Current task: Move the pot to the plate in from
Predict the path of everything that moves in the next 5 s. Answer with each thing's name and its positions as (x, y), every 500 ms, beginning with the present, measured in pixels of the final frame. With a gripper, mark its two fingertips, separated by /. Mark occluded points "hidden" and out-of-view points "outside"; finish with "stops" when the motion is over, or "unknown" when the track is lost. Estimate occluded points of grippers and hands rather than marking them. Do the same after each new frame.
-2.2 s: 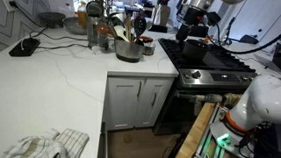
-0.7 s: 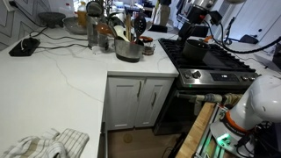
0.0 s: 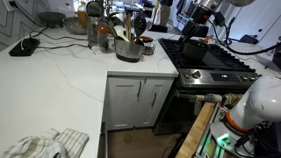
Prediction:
dark grey pot: (195, 50) (195, 50) (195, 50) (195, 50) (195, 50) (195, 50) (195, 50) (195, 50) (195, 50) (195, 49) (194, 44)
gripper: (184, 43)/(179, 43) (190, 42)/(185, 43) (199, 40)/(194, 43) (201, 40)/(196, 42) (202, 39)/(196, 42) (202, 41)/(197, 44) (199, 44)/(194, 48) (194, 50)/(191, 53) (191, 53)/(191, 54) (191, 52)/(191, 53) (191, 42)/(191, 43)

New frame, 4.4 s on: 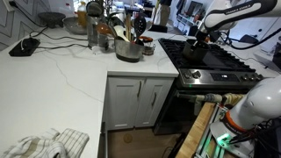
dark grey pot: (195, 50) (194, 45) (194, 40) (192, 38) (189, 37) (186, 37) (184, 37) (183, 38) stops
gripper: (191, 53)/(191, 53) (191, 45)/(191, 45) (191, 42)/(191, 42) (188, 44)/(188, 45) (185, 40)/(185, 40) (185, 39)/(184, 39) (183, 40)/(183, 40) (181, 41)/(180, 41) (181, 40)/(181, 41) (183, 33)/(182, 36) (187, 28)/(184, 31)

